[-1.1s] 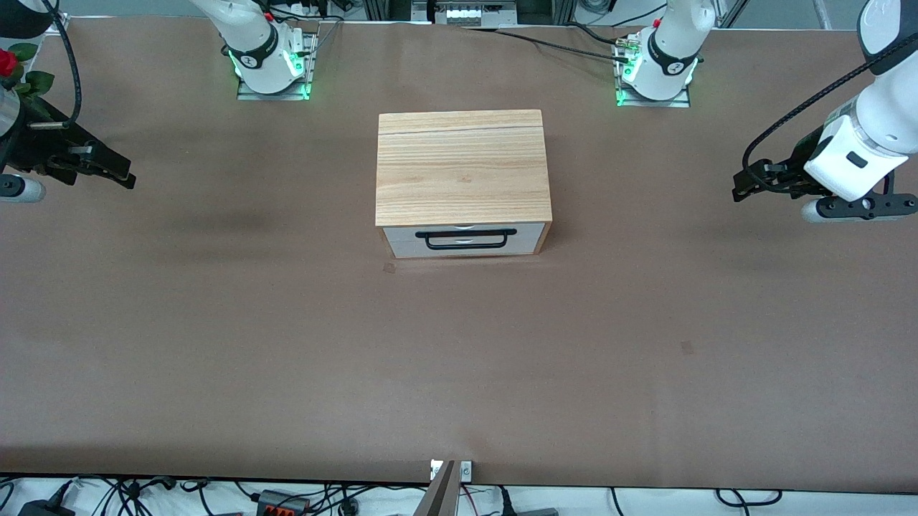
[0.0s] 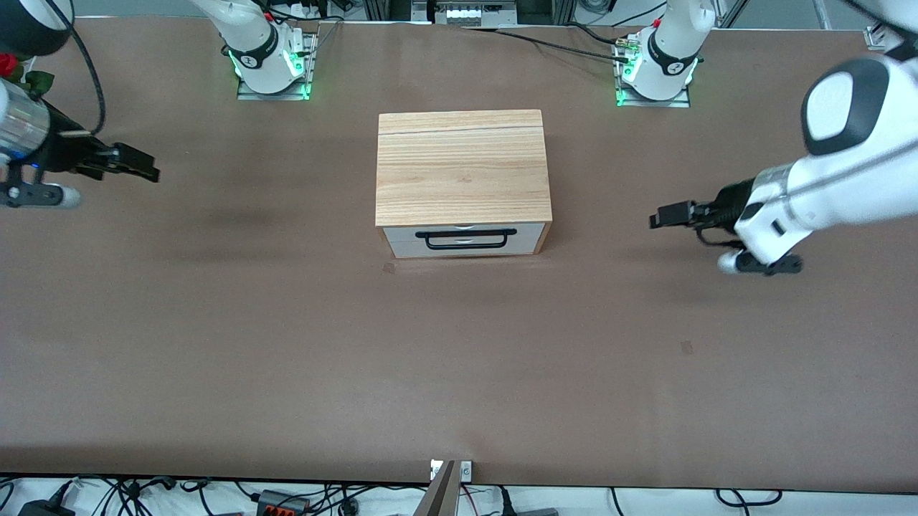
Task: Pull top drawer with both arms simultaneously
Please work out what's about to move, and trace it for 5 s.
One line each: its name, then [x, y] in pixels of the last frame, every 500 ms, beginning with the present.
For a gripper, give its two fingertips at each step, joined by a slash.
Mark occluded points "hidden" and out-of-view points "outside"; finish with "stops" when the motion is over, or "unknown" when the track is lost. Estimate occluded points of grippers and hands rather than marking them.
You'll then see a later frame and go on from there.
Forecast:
white-fronted wooden drawer with black handle: [463, 183] [463, 183] [463, 183] [463, 183] [463, 183] [463, 184] [463, 185] [463, 186] [463, 188] [463, 199] [463, 217]
robot's left gripper: [649, 223]/[688, 225] [584, 252]/[612, 259] [538, 250]/[554, 260] [511, 242]/[524, 253] [494, 235]/[505, 245] [493, 236]/[499, 241] [494, 239]/[497, 241] [494, 241]/[496, 243] [494, 242]/[496, 245] [495, 249]/[497, 252] [496, 273]/[498, 276]
robot's right gripper: [105, 175]/[156, 177] [229, 199]/[258, 197] [329, 235]/[340, 229] [402, 247]/[406, 238] [415, 250]/[419, 238] [426, 244]/[430, 232] [431, 242]/[432, 237] [430, 245]/[431, 237] [431, 244]/[431, 241] [431, 251]/[432, 248] [431, 275]/[431, 272]

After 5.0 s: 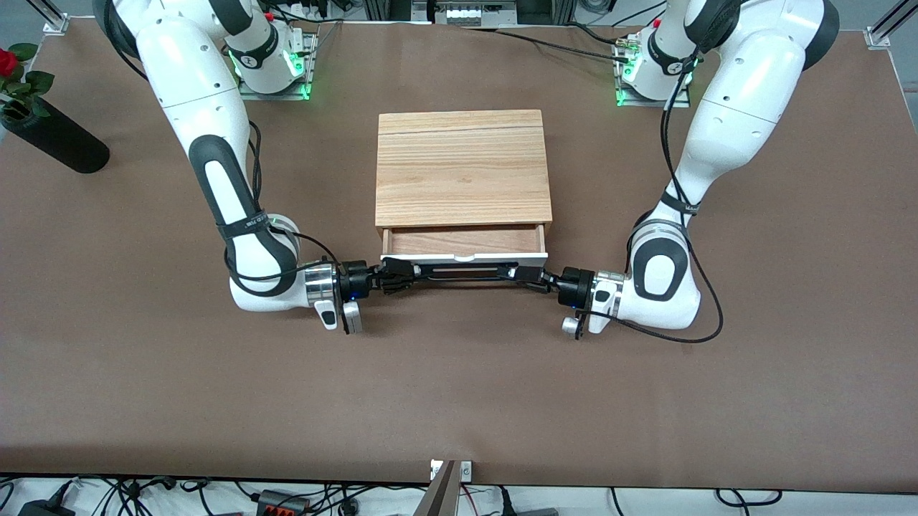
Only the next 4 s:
robot's left gripper: [496, 272]/[498, 274] [496, 284]/[498, 286] [513, 302]/[521, 308] [518, 304]/[527, 312] [549, 308]/[565, 321] [615, 287]/[644, 306] [705, 269]/[747, 281] [764, 230]/[817, 234] [738, 206]/[791, 209]
robot's right gripper: [431, 274]/[431, 270] [430, 285]/[431, 282] [418, 295]/[419, 288] [401, 310]/[403, 288] [350, 308]/[362, 284] [270, 297]/[301, 274] [179, 257]/[225, 242] [83, 210]/[142, 199] [61, 179]/[116, 183]

